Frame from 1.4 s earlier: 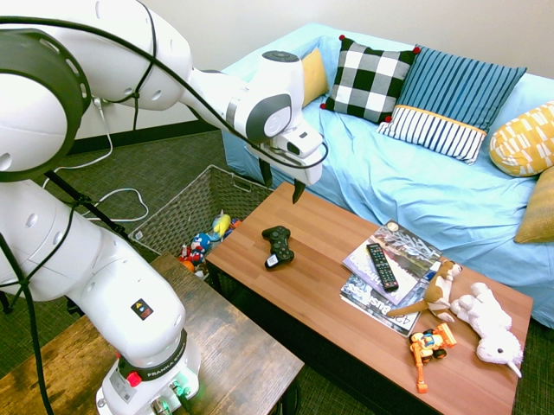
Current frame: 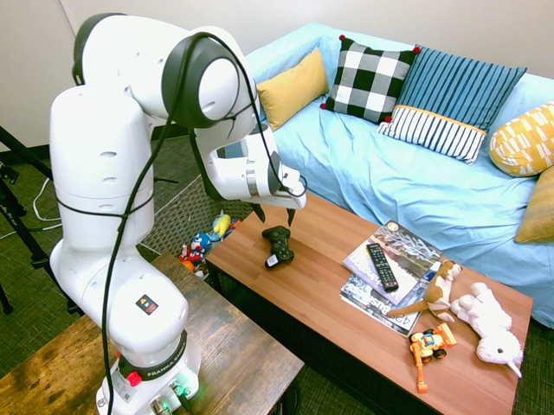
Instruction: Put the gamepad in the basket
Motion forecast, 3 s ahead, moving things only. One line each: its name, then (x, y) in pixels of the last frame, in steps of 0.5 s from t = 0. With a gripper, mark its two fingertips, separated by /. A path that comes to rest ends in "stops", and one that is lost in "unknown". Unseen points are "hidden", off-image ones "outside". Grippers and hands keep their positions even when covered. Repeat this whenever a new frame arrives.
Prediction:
black gamepad: (279, 246) (279, 246) (279, 245) (279, 244) (275, 222) (245, 183) (216, 182)
gripper: (289, 222)/(266, 218) (291, 237)/(268, 233) (292, 245)/(270, 240) (291, 247)/(272, 241) (290, 224)/(275, 219) (254, 173)/(238, 171) (223, 180)/(209, 179)

